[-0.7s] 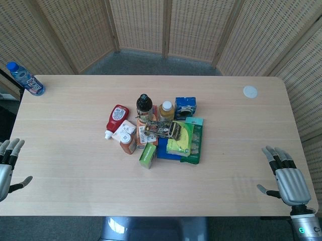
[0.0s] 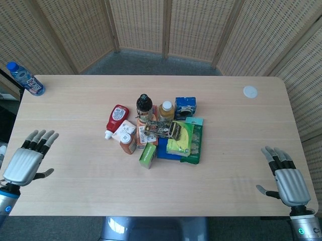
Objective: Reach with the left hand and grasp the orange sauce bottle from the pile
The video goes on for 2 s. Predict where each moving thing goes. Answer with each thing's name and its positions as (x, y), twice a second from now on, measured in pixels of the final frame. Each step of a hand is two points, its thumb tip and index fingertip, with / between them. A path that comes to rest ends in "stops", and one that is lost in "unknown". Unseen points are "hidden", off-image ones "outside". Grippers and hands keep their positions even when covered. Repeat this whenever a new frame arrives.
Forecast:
left robot hand: (53, 170)/(58, 134) (85, 160)/(102, 130) (107, 157)/(127, 128) (122, 154)/(142, 128) (126, 151)/(140, 132)
right robot hand: (257, 186)/(262, 149) (257, 186)/(262, 149) (258, 186)/(263, 148) (259, 184)/(266, 146) (260, 184)/(267, 146)

